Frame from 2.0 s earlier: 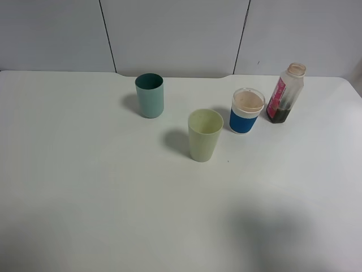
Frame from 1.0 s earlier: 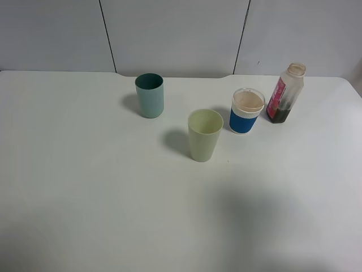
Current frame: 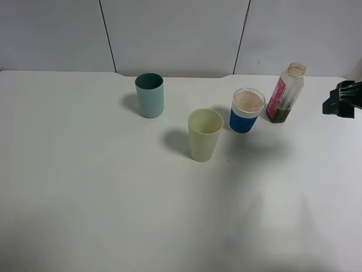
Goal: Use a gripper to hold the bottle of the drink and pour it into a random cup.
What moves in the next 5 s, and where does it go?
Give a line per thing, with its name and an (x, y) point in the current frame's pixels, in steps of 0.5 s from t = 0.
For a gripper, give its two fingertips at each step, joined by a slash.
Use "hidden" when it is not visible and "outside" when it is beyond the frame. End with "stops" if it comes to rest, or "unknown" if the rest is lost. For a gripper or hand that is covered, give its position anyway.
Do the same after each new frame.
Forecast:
clear drink bottle with pink label: (286, 94) (286, 94) (286, 94) (286, 94) (286, 94) (286, 94) (286, 94) (287, 94) (290, 89) (295, 72) (305, 55)
black robot gripper: (340, 112)/(324, 108) (314, 121)/(303, 116) (298, 123)/(290, 116) (289, 119)/(283, 110) (280, 115)/(276, 105) (275, 120)/(272, 108) (266, 118)/(267, 106) (264, 117)/(272, 104) (265, 111)/(275, 99) (269, 96)/(279, 84) (277, 81)/(289, 68)

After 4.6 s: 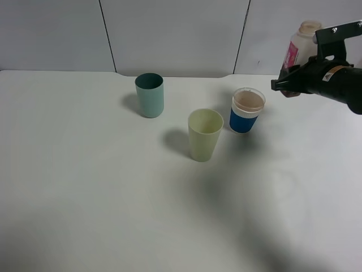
clear drink bottle with pink label: (299, 60) (307, 54) (314, 48) (317, 46) (302, 64) (296, 74) hidden hidden hidden hidden hidden
black robot gripper: (272, 85)/(282, 73) (278, 80)/(291, 66) (284, 74)/(300, 59) (287, 78)/(305, 59) (277, 100)/(291, 77) (274, 113)/(286, 89) (275, 121)/(286, 96) (285, 123)/(293, 99) (293, 122)/(298, 98) (296, 121)/(301, 97) (300, 122)/(303, 97)

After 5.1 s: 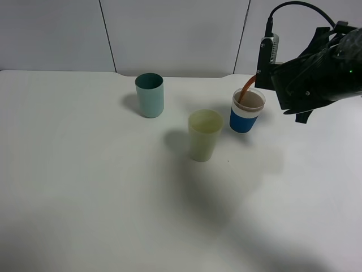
clear drink bottle with pink label: hidden hidden hidden hidden hidden hidden hidden hidden hidden (303, 70) (308, 49)
black robot gripper: (300, 122)/(303, 97) (302, 122)/(304, 97) (305, 121)/(306, 97) (308, 121)/(308, 97) (311, 121)/(311, 97) (314, 121)/(312, 97) (316, 120)/(313, 96) (318, 118)/(315, 94) (320, 116)/(316, 93) (304, 115)/(306, 92) (280, 94)/(295, 70)

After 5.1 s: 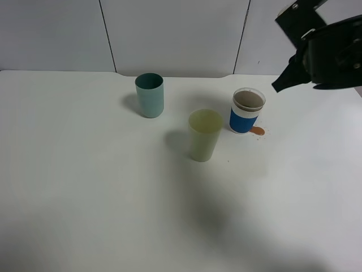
clear drink bottle with pink label: (310, 42) (324, 33) (335, 41) (330, 59) (308, 85) (297, 95) (296, 95) (296, 95) (295, 97) stops
black robot gripper: (274, 87)/(292, 63) (284, 61)/(307, 42) (301, 65)/(315, 52) (301, 80)/(310, 70) (283, 105)/(292, 96) (274, 117)/(283, 105) (273, 117)/(283, 105) (273, 117)/(283, 105) (271, 120)/(280, 107) (272, 120)/(276, 108) (274, 121)/(272, 109)

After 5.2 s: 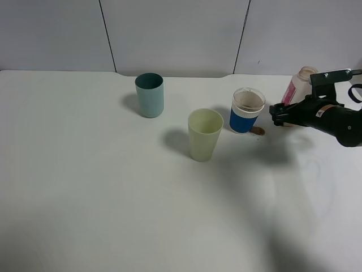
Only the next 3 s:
black robot gripper: (274, 121)/(271, 109) (302, 81)/(295, 69) outside outside outside outside outside

